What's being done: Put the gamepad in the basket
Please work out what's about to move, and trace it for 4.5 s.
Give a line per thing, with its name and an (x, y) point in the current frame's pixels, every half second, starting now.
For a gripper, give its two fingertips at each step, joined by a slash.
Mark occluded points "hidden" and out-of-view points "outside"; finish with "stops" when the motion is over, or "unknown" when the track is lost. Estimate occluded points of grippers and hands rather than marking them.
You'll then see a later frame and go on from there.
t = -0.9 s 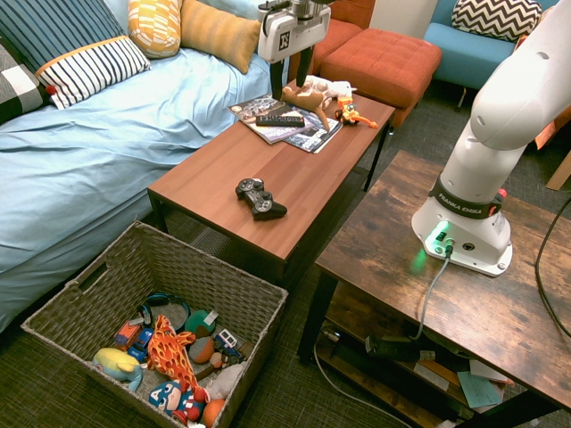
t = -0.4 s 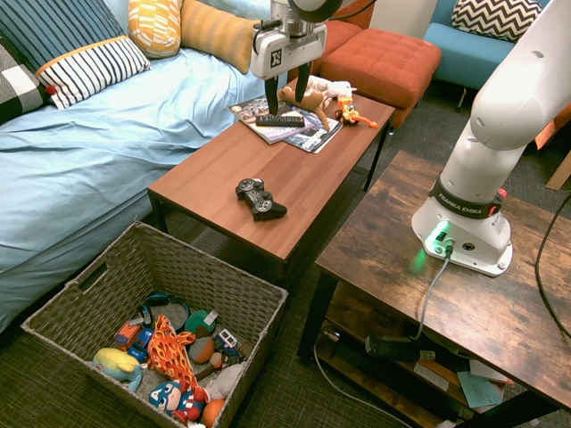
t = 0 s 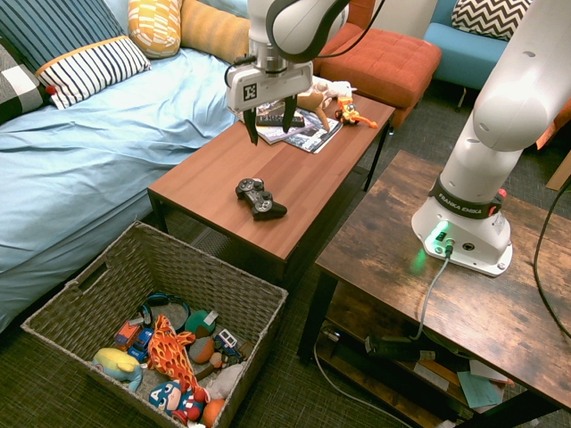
black gamepad: (260, 199) (260, 199) (260, 199) (264, 198) (267, 197) (255, 210) (212, 253) (185, 293) (186, 331) (187, 348)
robot gripper: (255, 145)/(285, 132) (248, 184)/(278, 172) (244, 203)/(273, 192) (247, 203)/(273, 192) (250, 203)/(274, 193) (238, 218)/(259, 207) (196, 264)/(215, 248) (167, 304)/(186, 285) (168, 342)/(186, 324) (170, 358)/(187, 340)

